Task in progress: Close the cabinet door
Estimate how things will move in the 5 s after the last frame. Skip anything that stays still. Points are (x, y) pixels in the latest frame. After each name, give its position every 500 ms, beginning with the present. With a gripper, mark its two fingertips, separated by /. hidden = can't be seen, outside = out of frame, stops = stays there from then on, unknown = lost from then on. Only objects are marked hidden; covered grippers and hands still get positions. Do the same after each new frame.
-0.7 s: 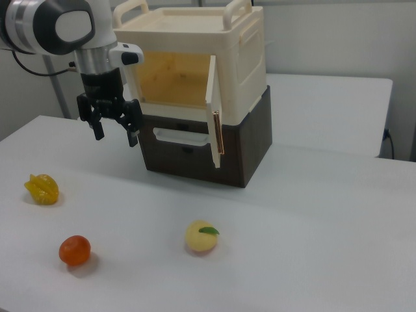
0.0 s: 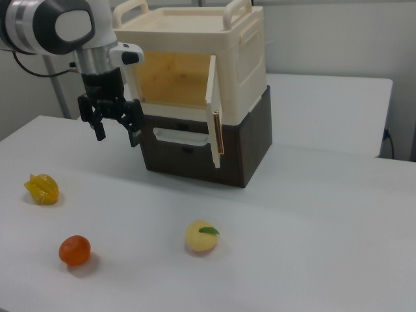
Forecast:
cream cabinet door: (214, 108) (214, 108) (214, 108) (214, 108) (214, 108) (214, 108) (214, 108) (214, 108) (192, 102) (169, 97) (171, 88)
gripper: (142, 144)/(112, 140) (144, 145)/(115, 141) (133, 148)/(129, 148) (132, 147)/(131, 147) (149, 115)/(149, 115) (179, 74)/(179, 74) (218, 65)/(218, 65) (237, 86)/(237, 86) (216, 82)/(216, 82) (178, 78)/(178, 77) (172, 71)/(172, 71)

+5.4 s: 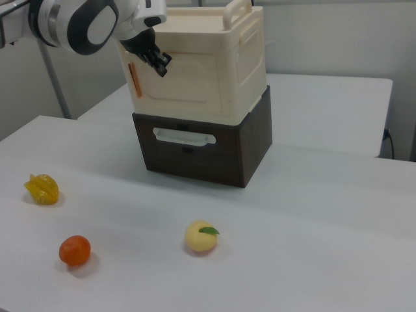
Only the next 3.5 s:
gripper: (171, 74)/(171, 74) (175, 69)/(175, 69) (177, 65)/(177, 65) (176, 77)/(175, 77) (150, 113)/(150, 113) (130, 135)/(129, 135) (135, 144)/(124, 144) (143, 140)/(113, 138)

